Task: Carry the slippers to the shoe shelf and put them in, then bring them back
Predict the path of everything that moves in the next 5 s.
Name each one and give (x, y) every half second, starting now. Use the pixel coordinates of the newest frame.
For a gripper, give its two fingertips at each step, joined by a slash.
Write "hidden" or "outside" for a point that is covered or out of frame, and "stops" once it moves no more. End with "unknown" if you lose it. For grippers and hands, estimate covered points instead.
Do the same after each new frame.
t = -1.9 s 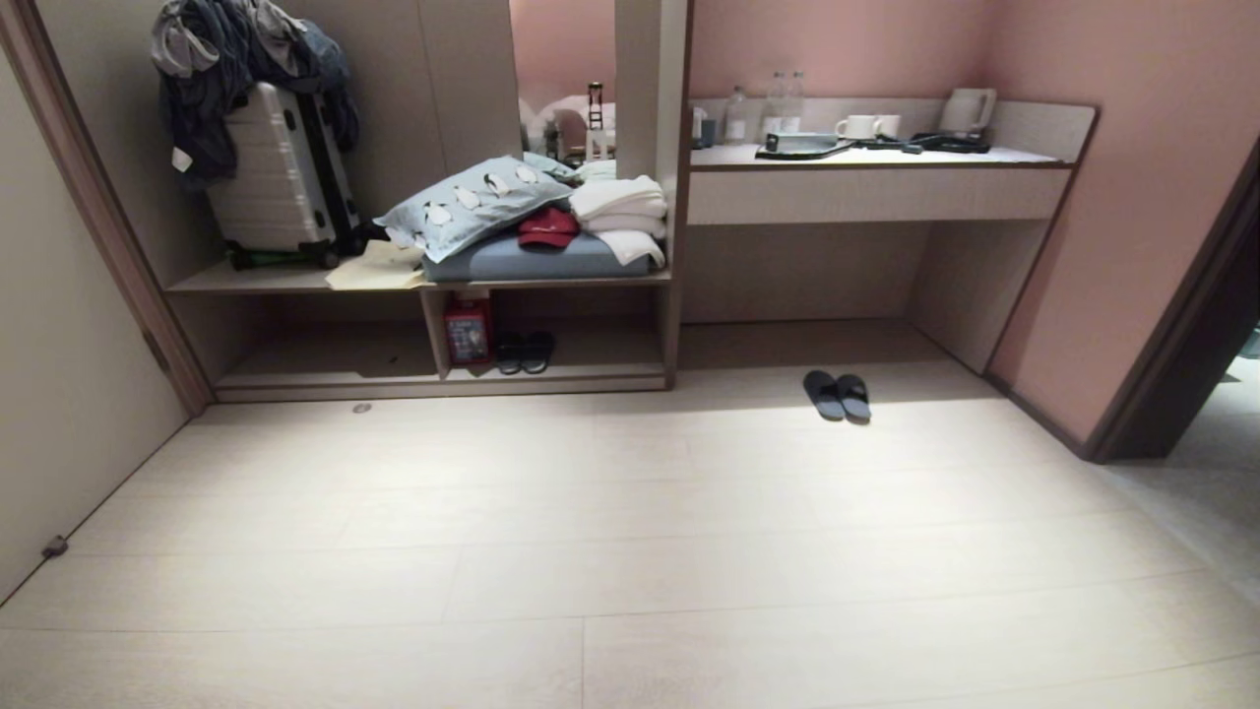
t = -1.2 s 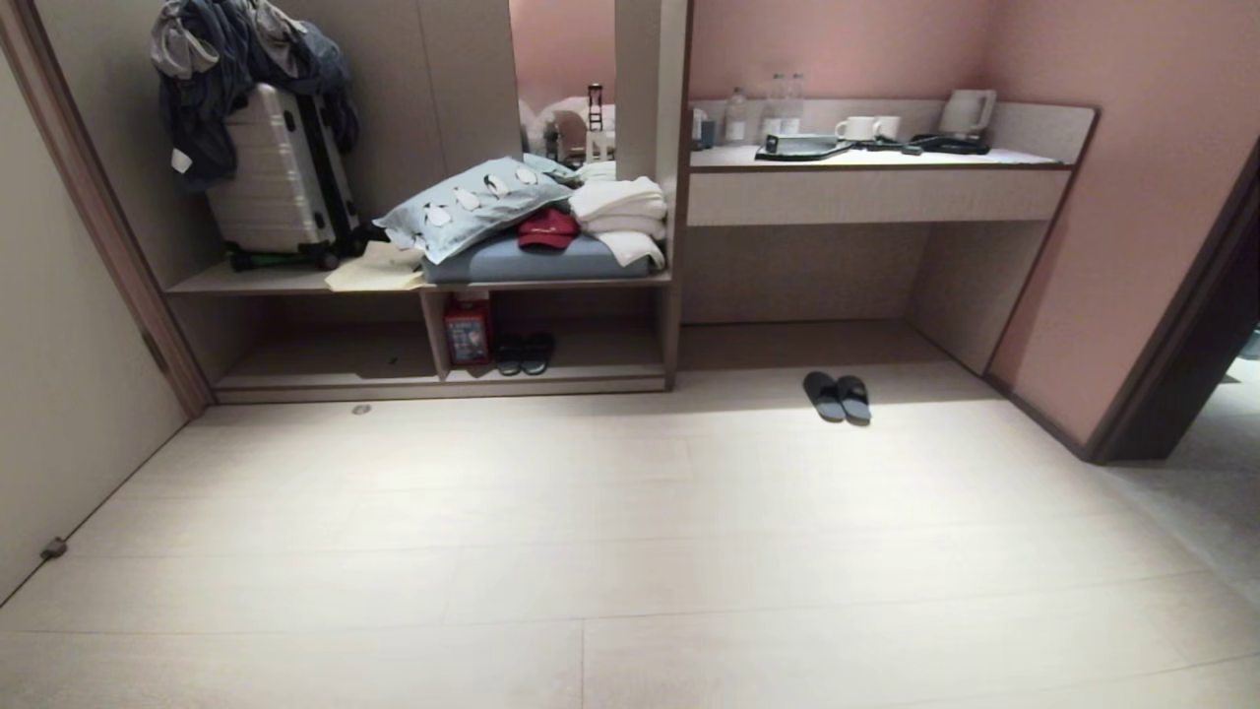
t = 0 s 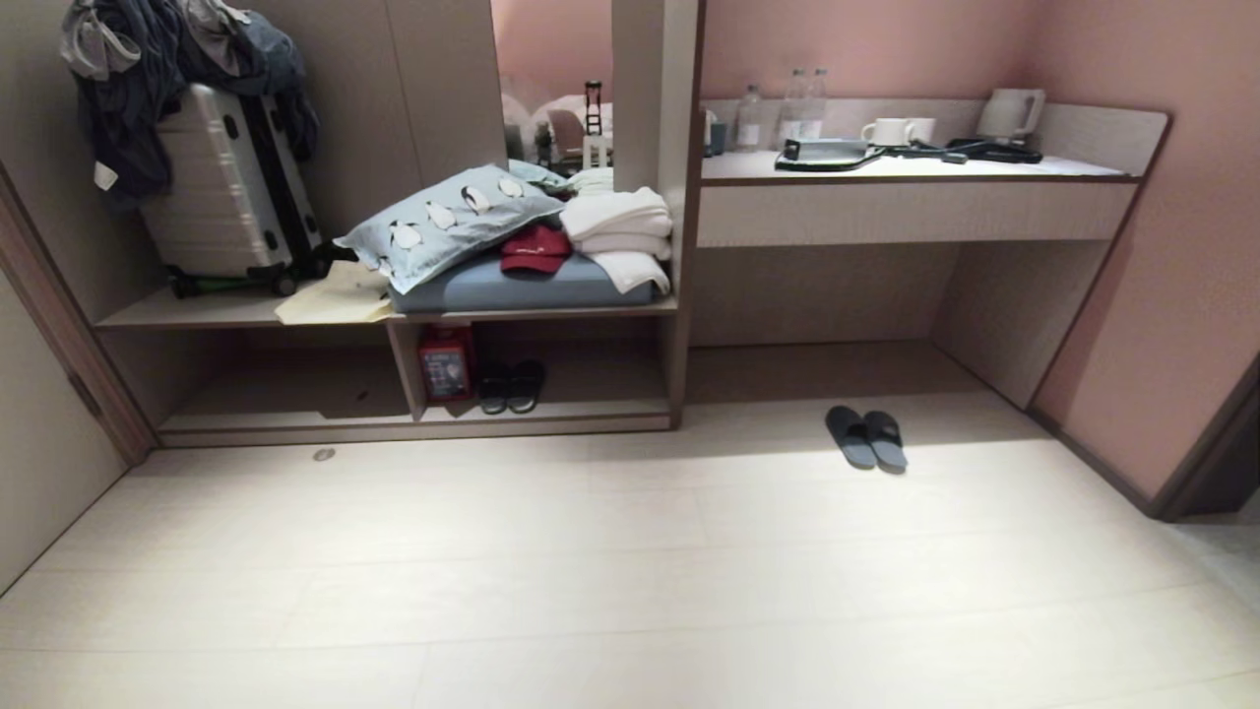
dark grey slipper: (850, 435) (864, 459) (878, 483) (898, 511) (918, 541) (939, 573) (945, 590) (943, 605) (901, 608) (860, 611) (817, 615)
dark grey slipper: (886, 441) (902, 465) (917, 488) (940, 517) (964, 547) (988, 579) (996, 598) (994, 613) (952, 617) (911, 621) (868, 625)

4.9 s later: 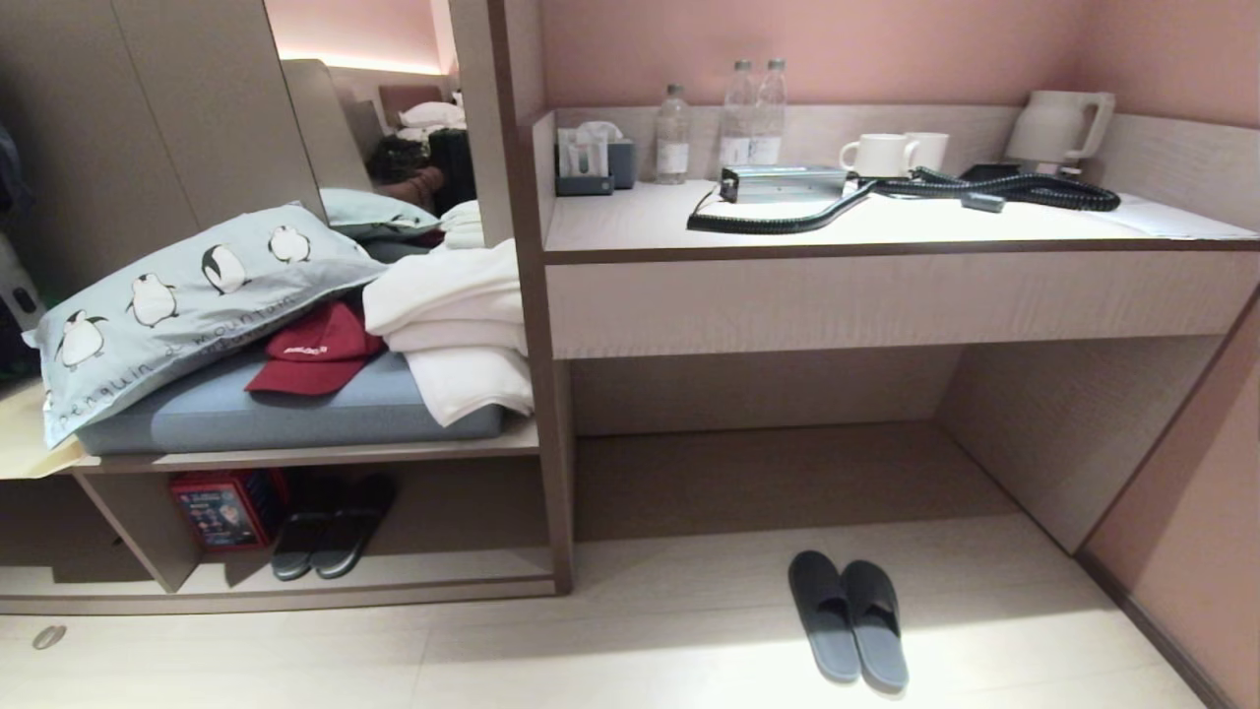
dark grey slipper: (823, 614) (780, 617) (736, 618) (725, 613) (722, 595) (724, 564) (726, 534) (730, 505) (735, 476) (741, 448) (748, 419)
dark grey slipper: (874, 624) (830, 627) (786, 628) (775, 623) (773, 605) (776, 575) (780, 546) (784, 516) (790, 488) (798, 461) (809, 434)

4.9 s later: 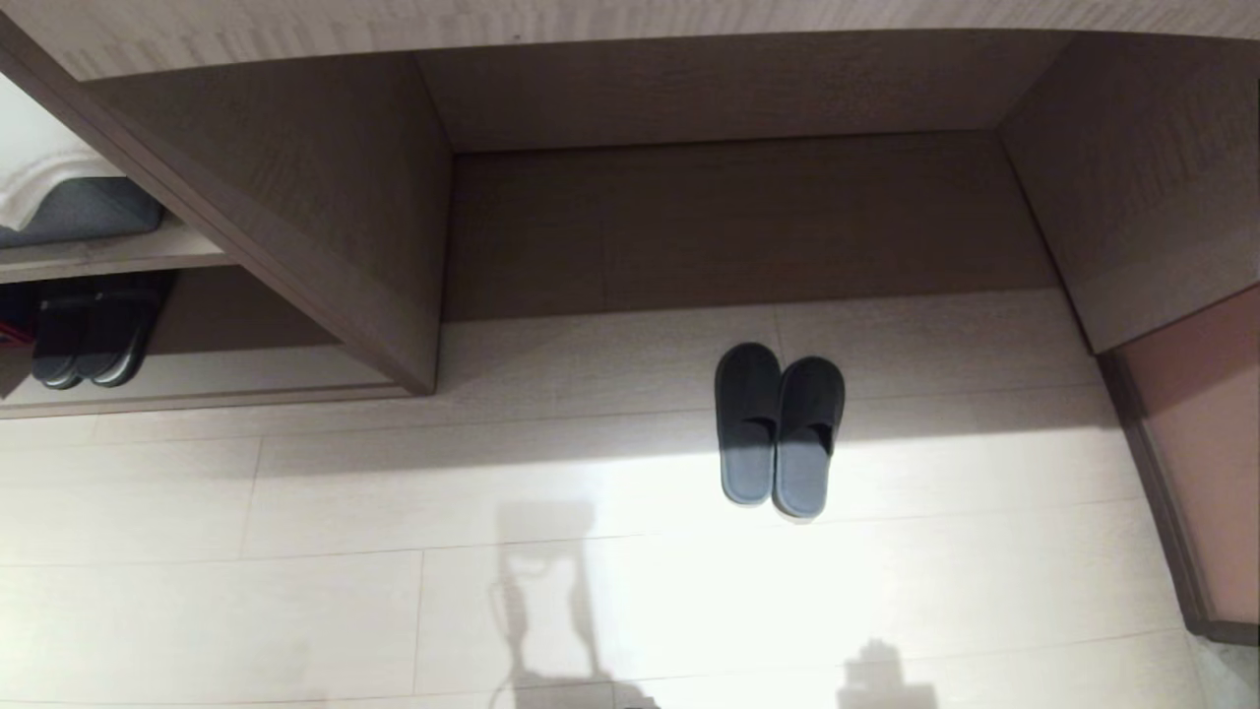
dark grey slipper: (746, 423) (757, 394) (768, 364) (784, 333) (797, 312) (808, 291) stops
dark grey slipper: (807, 437) (820, 410) (837, 380) (859, 351) (877, 331) (895, 312) (896, 311) (896, 311) (896, 311) (896, 311) (908, 301)
robot's right gripper: outside outside outside outside outside outside (1061, 407)/(1069, 406) (921, 368)/(985, 363) (854, 344)/(937, 337) (835, 325)/(924, 322) (843, 266)/(933, 269)

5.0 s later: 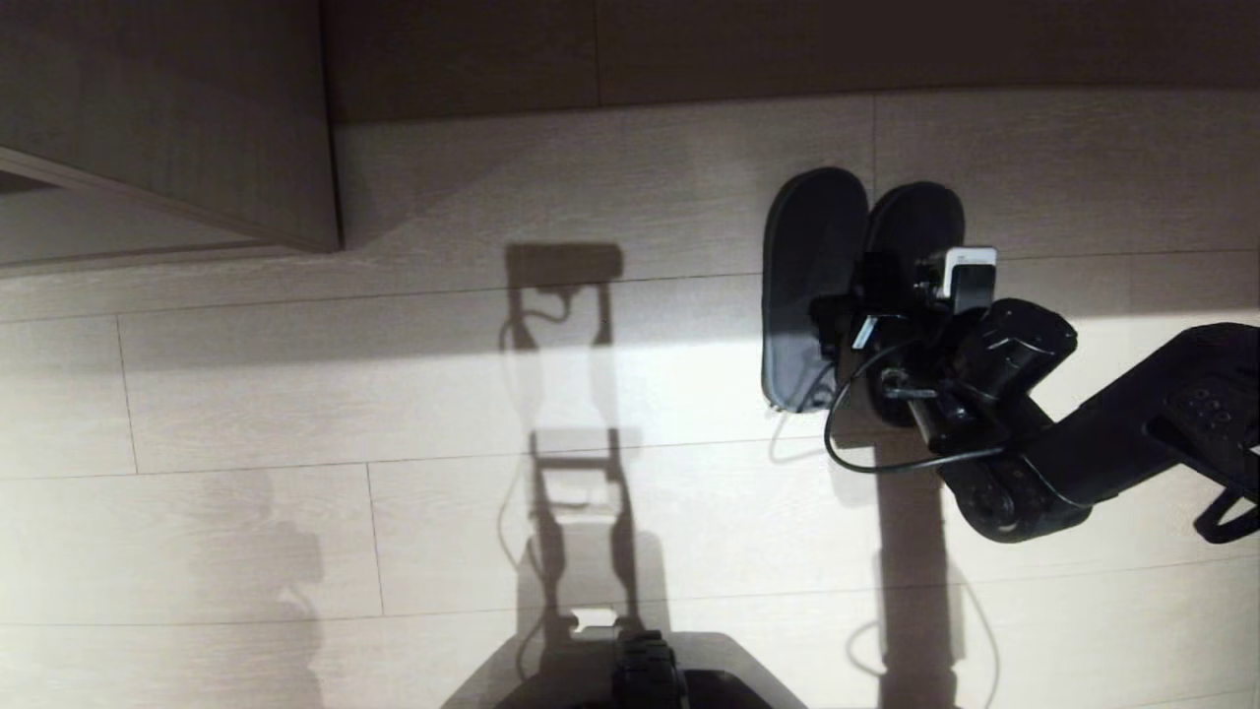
dark grey slipper: (809, 289) (834, 278) (842, 279) (937, 302) (1173, 387) (1231, 515) (1212, 654) (1209, 707) stops
dark grey slipper: (908, 301) (921, 285) (932, 285) (1051, 310) hidden hidden (1258, 707) stops
robot's right gripper: (843, 266)/(933, 269) (862, 239)/(899, 239) (883, 239)/(886, 239) (972, 238)/(976, 237) (1238, 292)/(1244, 291) outside outside outside stops

